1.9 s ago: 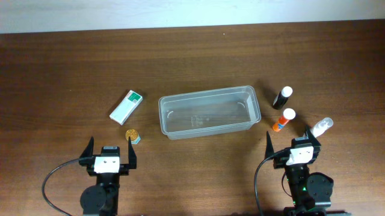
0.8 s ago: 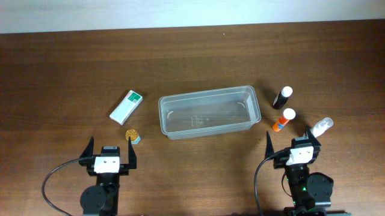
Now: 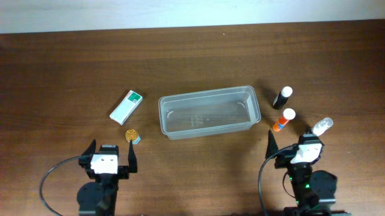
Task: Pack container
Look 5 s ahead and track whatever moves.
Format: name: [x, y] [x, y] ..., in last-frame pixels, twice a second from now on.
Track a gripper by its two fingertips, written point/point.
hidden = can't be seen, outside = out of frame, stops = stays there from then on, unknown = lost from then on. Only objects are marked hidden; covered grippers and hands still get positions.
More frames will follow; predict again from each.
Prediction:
orange tube with white cap: [284, 120] [284, 120] [284, 120] [284, 120] [284, 120] [277, 92] [266, 89] [255, 93] [244, 98] stops
robot's left gripper: [97, 141]/[130, 141] [93, 125]/[128, 127] [107, 123]/[138, 125] stops
robot's right gripper: [271, 131]/[303, 129] [276, 108]/[309, 107] [266, 112]/[294, 115] [274, 117]/[291, 119] [280, 118]/[285, 119] [285, 92]/[288, 92] [250, 93]/[254, 93] [241, 97]/[248, 96] [238, 97]/[253, 95] [280, 75]/[305, 79] [275, 93]/[293, 97]

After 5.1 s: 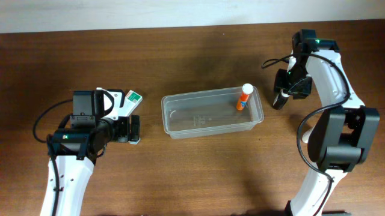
dark bottle with white cap: [282, 98] [282, 98] [282, 98] [286, 95] hidden hidden hidden [239, 113] stops
robot's right gripper: [276, 94]/[290, 97] [277, 94]/[289, 97] [279, 98]/[284, 99] [283, 96]/[286, 97] [257, 104]/[261, 103] [246, 116]/[249, 116] [242, 119]/[251, 118] [243, 118]/[252, 117] [268, 90]/[287, 91] [319, 114]/[338, 127] [316, 120]/[329, 127]

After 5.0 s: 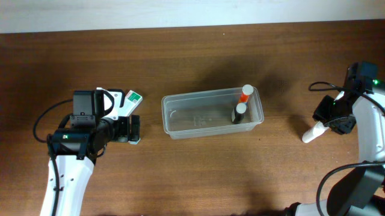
white bottle with clear cap: [318, 130] [318, 130] [318, 130] [299, 109] [265, 109] [256, 112] stops
robot's left gripper: [107, 122]/[139, 124] [107, 122]/[139, 124] [107, 122]/[139, 124] [107, 122]/[139, 124] [107, 122]/[139, 124] [107, 122]/[139, 124] [107, 122]/[139, 124] [108, 125]/[139, 124] [119, 146]/[145, 137] [128, 142]/[137, 138] [135, 112]/[146, 109]
robot's right gripper: [316, 120]/[329, 127] [318, 119]/[327, 125] [320, 121]/[324, 123] [300, 100]/[305, 101] [266, 99]/[271, 99] [256, 110]/[260, 109] [252, 107]/[267, 107] [294, 109]/[321, 120] [287, 122]/[313, 132] stops

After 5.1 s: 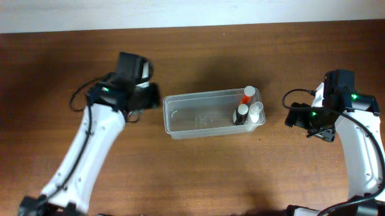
clear plastic container: [214, 113] [214, 113] [214, 113] [214, 113] [214, 113] [214, 113] [214, 113] [214, 113] [214, 114] [210, 114] [199, 114]
orange tube with white cap: [245, 99] [245, 99] [245, 99] [245, 99] [245, 99] [245, 99] [245, 99] [245, 99] [245, 99] [233, 101] [205, 106]
dark bottle with white cap: [241, 115] [241, 115] [241, 115] [241, 115] [241, 115] [241, 115] [241, 115] [241, 115] [241, 115] [237, 113] [226, 107]
white bottle with clear cap: [255, 113] [255, 113] [255, 113] [255, 113] [255, 113] [255, 113] [255, 113] [255, 113] [255, 113] [250, 109] [238, 98]
small jar with gold lid: hidden hidden hidden hidden [223, 115] [223, 115] [223, 115] [223, 115] [223, 115] [219, 115] [212, 114]
white and green box: hidden [126, 107] [126, 107] [126, 107] hidden [127, 107] [131, 108] [156, 103] [193, 105] [190, 122] [180, 125]
robot's left gripper: [148, 98]/[159, 97] [207, 108]/[218, 109] [219, 114]/[229, 114] [214, 114]/[233, 114] [107, 90]/[138, 84] [119, 106]/[142, 114] [125, 115]/[139, 120] [134, 92]/[145, 95] [189, 108]/[195, 117] [184, 120]/[192, 132] [181, 97]/[196, 121]

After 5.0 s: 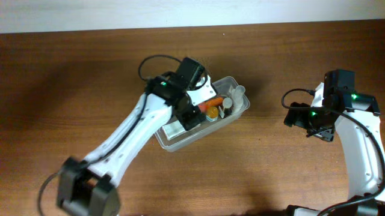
clear plastic container: [199, 114] [199, 114] [199, 114] [199, 114] [199, 114] [201, 119] [203, 126] stops
orange tube with white cap: [205, 106] [202, 105] [202, 105] [202, 105] [202, 105] [205, 110] [210, 119] stops
dark bottle with white cap: [226, 107] [226, 107] [226, 107] [226, 107] [226, 107] [228, 115] [231, 128] stops
white bottle with clear cap: [238, 98] [238, 98] [238, 98] [238, 98] [238, 98] [241, 107] [245, 122] stops
small jar with gold lid: [212, 114] [213, 116] [213, 116] [213, 116] [213, 116] [214, 122] [217, 132] stops
white and green box: [180, 125] [182, 126] [182, 126] [182, 126] [182, 126] [182, 129] [183, 133] stops
robot's left gripper: [181, 97]/[196, 121] [138, 82]/[169, 95] [99, 111]/[128, 95] [100, 111]/[128, 95] [100, 111]/[128, 95] [100, 111]/[128, 95] [100, 111]/[128, 95] [99, 106]/[128, 91] [103, 101]/[133, 99] [98, 104]/[132, 103] [90, 145]/[126, 144]
robot's right gripper: [286, 121]/[311, 132] [286, 121]/[311, 131] [272, 77]/[272, 77] [226, 60]/[226, 60] [218, 73]/[218, 73] [222, 84]/[222, 84] [227, 97]/[227, 97] [233, 84]/[243, 81] [278, 72]/[308, 77] [288, 104]/[321, 109] [288, 140]/[323, 143]

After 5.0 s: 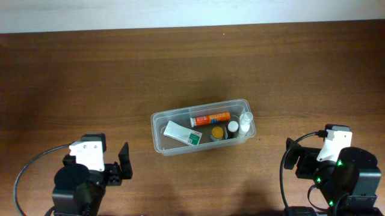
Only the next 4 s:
robot's left gripper: [90, 145]/[126, 144] [91, 149]/[127, 148] [91, 149]/[127, 149] [91, 149]/[127, 149] [91, 149]/[127, 149] [92, 143]/[126, 140] [97, 139]/[129, 137] stops
robot's right gripper: [288, 140]/[323, 143] [286, 141]/[322, 140] [270, 128]/[304, 122] [272, 132]/[304, 129] stops

